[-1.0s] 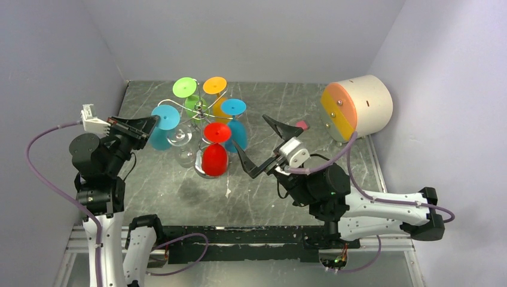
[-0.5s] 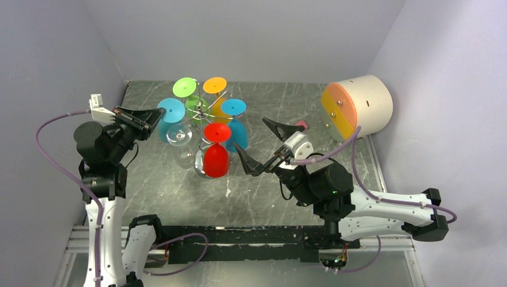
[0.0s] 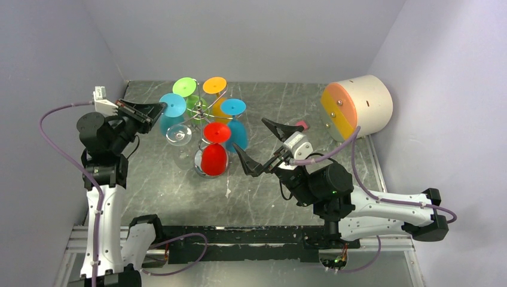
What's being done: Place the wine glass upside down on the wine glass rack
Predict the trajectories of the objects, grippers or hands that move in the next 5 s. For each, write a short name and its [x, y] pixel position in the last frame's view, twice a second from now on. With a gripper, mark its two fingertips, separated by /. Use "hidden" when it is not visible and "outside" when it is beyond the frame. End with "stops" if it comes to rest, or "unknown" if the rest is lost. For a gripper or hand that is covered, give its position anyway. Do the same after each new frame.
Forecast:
light blue wine glass: [172, 114] [169, 111] [164, 110] [162, 110] [163, 114] [164, 118] [165, 119] stops
robot's left gripper: [165, 104]/[165, 104] [164, 100]/[164, 100] [160, 98]/[160, 98] [158, 100]/[158, 100] [159, 105]/[159, 105] [159, 108]/[159, 108] [155, 115]/[157, 113] [142, 128]/[149, 120] [132, 139]/[155, 132] [152, 155]/[174, 156] [155, 157]/[176, 159]
robot's right gripper: [234, 142]/[262, 118] [234, 142]/[262, 118] [237, 141]/[266, 117] [235, 142]/[263, 118] [236, 142]/[264, 118] [230, 150]/[255, 127] [227, 155]/[251, 133] [244, 152]/[269, 140] [267, 148]/[293, 147] [283, 154]/[307, 153] [281, 157]/[306, 156]

